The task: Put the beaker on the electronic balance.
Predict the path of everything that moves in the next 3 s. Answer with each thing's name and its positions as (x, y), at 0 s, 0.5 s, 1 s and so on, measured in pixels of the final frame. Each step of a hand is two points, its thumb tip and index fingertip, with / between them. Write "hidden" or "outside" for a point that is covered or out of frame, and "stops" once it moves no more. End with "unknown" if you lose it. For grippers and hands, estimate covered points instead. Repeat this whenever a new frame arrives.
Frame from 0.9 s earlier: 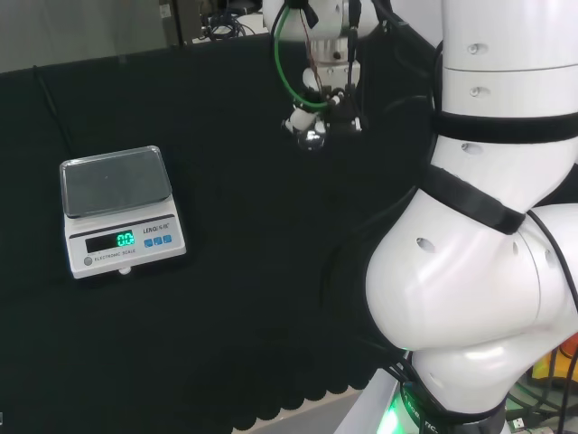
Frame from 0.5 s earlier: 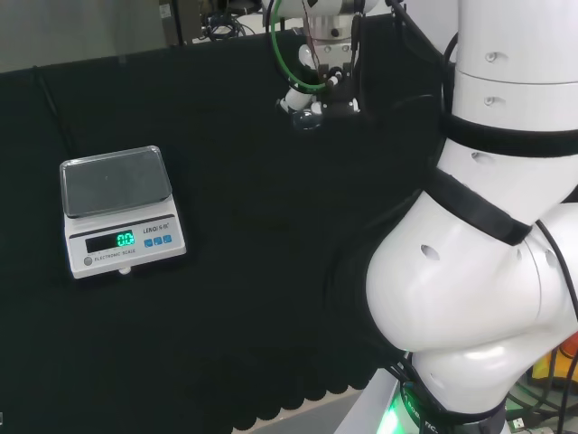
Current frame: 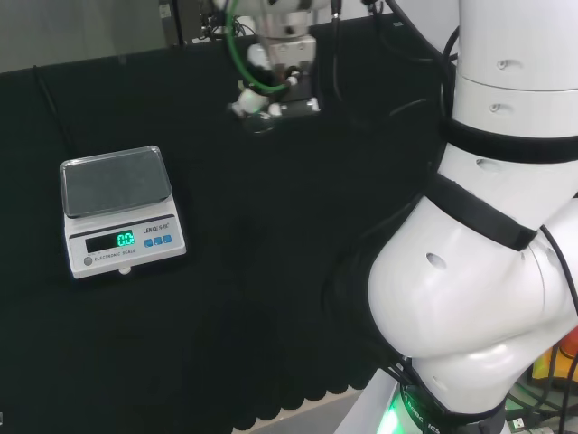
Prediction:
clear glass beaker: (256, 110) (191, 127) (126, 145) (126, 157) (130, 166) stops
five-fingered robot hand: (235, 111)/(259, 94) (170, 132)/(194, 110) (105, 153)/(129, 127) (106, 168)/(128, 140) (109, 175)/(132, 147) (109, 179)/(132, 150) (91, 165)/(127, 130)

